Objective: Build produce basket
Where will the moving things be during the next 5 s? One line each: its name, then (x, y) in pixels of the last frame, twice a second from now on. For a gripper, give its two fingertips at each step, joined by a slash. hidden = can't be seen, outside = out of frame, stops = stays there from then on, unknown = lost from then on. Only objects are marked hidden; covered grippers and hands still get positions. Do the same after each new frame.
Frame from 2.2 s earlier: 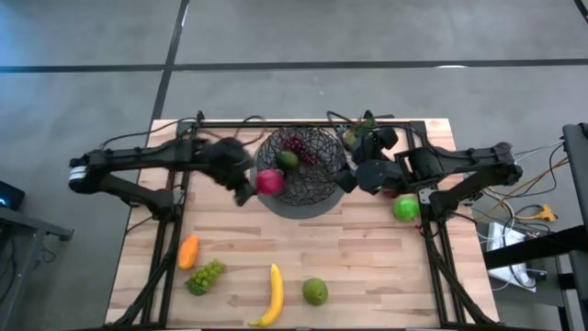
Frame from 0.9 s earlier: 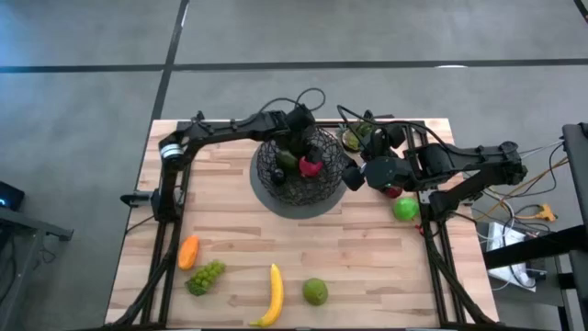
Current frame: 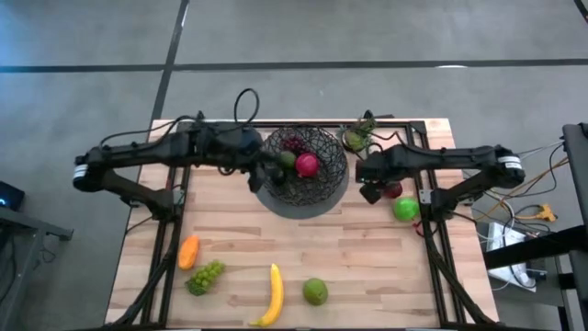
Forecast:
dark red apple: (391, 188) (397, 188) (403, 188) (409, 191) (401, 182) (372, 177) (342, 171) (324, 170) (323, 175) stops
robot's right gripper: (374, 188)/(388, 175) (381, 185)/(396, 171) (385, 191)/(398, 177) (395, 193)/(402, 182) (385, 181)/(392, 172) (346, 163)/(353, 156) (311, 159)/(318, 153) (313, 153)/(325, 145) (343, 162)/(354, 152) (378, 209)/(387, 195) (393, 220)/(404, 203)

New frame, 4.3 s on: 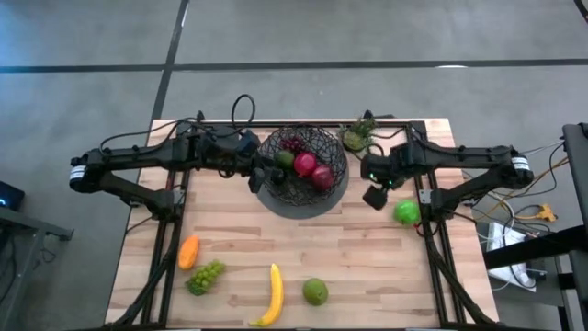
bright green apple: (407, 212) (407, 212) (407, 212) (407, 212) (412, 215) (382, 204) (342, 190) (310, 178) (309, 174) stops
robot's left gripper: (276, 163)/(280, 170) (277, 164)/(280, 171) (277, 164)/(280, 171) (277, 164)/(280, 171) (277, 165)/(280, 172) (277, 166)/(281, 173) (289, 162)/(289, 174) (290, 164)/(287, 183) (296, 170)/(290, 196) (307, 164)/(304, 189) (313, 162)/(312, 185)
robot's right gripper: (371, 193)/(380, 180) (387, 219)/(399, 202) (399, 220)/(410, 202) (400, 221)/(408, 201) (409, 226)/(411, 209) (389, 230)/(391, 215) (331, 197)/(329, 190) (312, 178)/(312, 179) (311, 172)/(312, 174) stops

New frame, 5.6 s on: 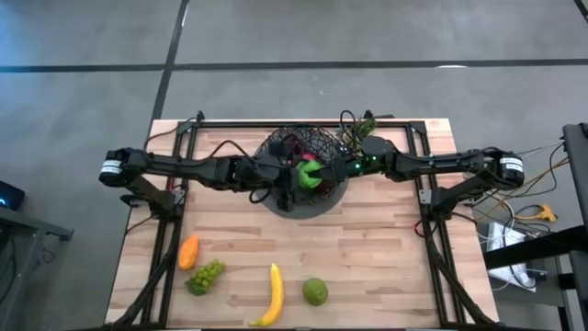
bright green apple: (309, 174) (310, 177) (309, 179) (297, 178) (289, 179) (292, 182) (294, 185) stops
robot's left gripper: (306, 158)/(308, 183) (307, 162)/(309, 186) (304, 163)/(306, 187) (270, 146)/(277, 169) (267, 145)/(275, 167) (267, 145)/(275, 168) (266, 147)/(275, 169) (261, 165)/(268, 186) (261, 179)/(265, 200) (261, 183)/(263, 204) (262, 183)/(264, 205)
robot's right gripper: (312, 173)/(312, 174) (315, 179)/(314, 180) (312, 180)/(314, 182) (293, 174)/(299, 177) (288, 178)/(298, 177) (292, 168)/(305, 164) (302, 200)/(306, 182) (336, 293)/(333, 272) (319, 301)/(320, 285) (319, 301)/(319, 287) (318, 297)/(318, 295)

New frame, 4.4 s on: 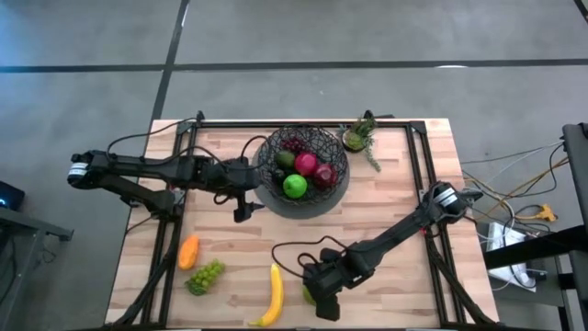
dark red apple: (324, 176) (324, 176) (324, 176) (324, 176) (324, 176) (324, 176) (324, 176) (324, 176) (326, 175) (330, 173) (337, 165)
bright green apple: (295, 186) (295, 186) (295, 186) (295, 186) (295, 186) (295, 186) (295, 186) (295, 186) (295, 186) (293, 188) (311, 196)
olive green pear: (315, 291) hidden hidden hidden hidden hidden hidden (306, 196) (312, 177) (314, 185) (332, 188)
black wire basket: (302, 165) (302, 165) (302, 165) (302, 165) (302, 165) (302, 165) (302, 165) (302, 165) (302, 165) (304, 167) (314, 171)
round gray mat: (300, 177) (300, 177) (300, 177) (300, 177) (300, 177) (300, 177) (300, 177) (300, 177) (300, 177) (301, 178) (309, 184)
dark green avocado: (285, 159) (285, 159) (285, 159) (285, 159) (285, 159) (285, 159) (285, 159) (285, 159) (285, 159) (286, 161) (293, 172)
small dark plum: (277, 176) (277, 176) (277, 176) (277, 176) (277, 176) (277, 176) (277, 176) (277, 176) (277, 176) (279, 177) (292, 188)
robot's left gripper: (262, 183)/(264, 204) (262, 184)/(264, 205) (262, 183)/(264, 204) (262, 184)/(264, 205) (262, 184)/(264, 205) (260, 185)/(262, 206) (259, 185)/(261, 206) (262, 184)/(264, 205) (264, 178)/(270, 197) (264, 170)/(273, 188) (258, 170)/(269, 186)
robot's right gripper: (317, 301)/(317, 286) (317, 299)/(317, 295) (312, 289)/(312, 289) (311, 299)/(309, 290) (309, 296)/(307, 290) (308, 297)/(306, 293) (306, 286)/(306, 286) (307, 190)/(307, 190) (308, 173)/(308, 173) (308, 185)/(308, 185) (312, 181)/(312, 174)

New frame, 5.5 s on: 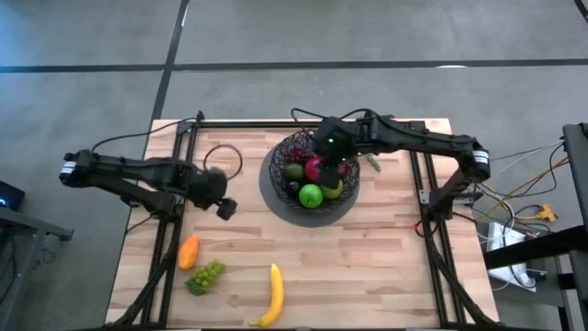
orange papaya: (188, 252) (188, 252) (188, 252) (195, 257) (220, 238) (259, 205) (297, 172) (315, 156) (319, 153) (323, 149) (324, 147)
robot's left gripper: (221, 200)/(235, 210) (194, 239)/(215, 245) (185, 244)/(206, 250) (191, 247)/(208, 252) (229, 239)/(234, 240) (254, 216)/(259, 218) (281, 187)/(286, 189) (317, 116)/(322, 119) (317, 128)/(323, 131) (316, 133)/(324, 138) (313, 132)/(322, 143)
robot's right gripper: (314, 166)/(316, 158) (330, 166)/(331, 160) (350, 168)/(351, 164) (352, 164)/(353, 161) (365, 154)/(365, 151) (365, 151)/(366, 148) stops

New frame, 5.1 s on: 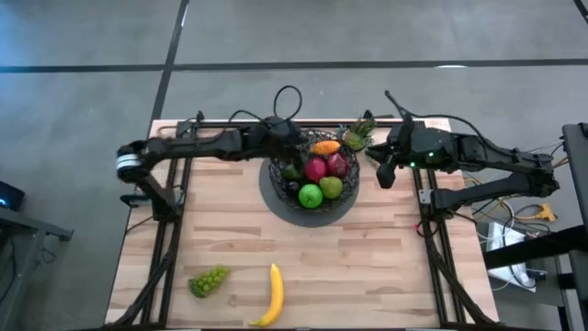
green grape bunch: (208, 281) (208, 281) (208, 281) (208, 281) (211, 279) (228, 267) (280, 209) (309, 168) (307, 167) (298, 169) (298, 168)
robot's left gripper: (307, 139)/(316, 150) (257, 215)/(269, 224) (209, 275)/(224, 284) (188, 287)/(201, 296) (194, 286)/(198, 288) (210, 279)/(210, 279) (270, 204)/(270, 204) (299, 165)/(299, 165) (294, 156)/(294, 156) (281, 139)/(287, 148) (266, 161)/(273, 171)
robot's right gripper: (365, 151)/(366, 149) (350, 162)/(351, 159) (347, 163)/(348, 161) (348, 163)/(348, 161) (348, 164)/(348, 161) (347, 163)/(348, 160) (355, 156)/(356, 153) (371, 148)/(372, 145) (362, 153)/(363, 150) (352, 162)/(353, 160) (335, 193)/(335, 191)

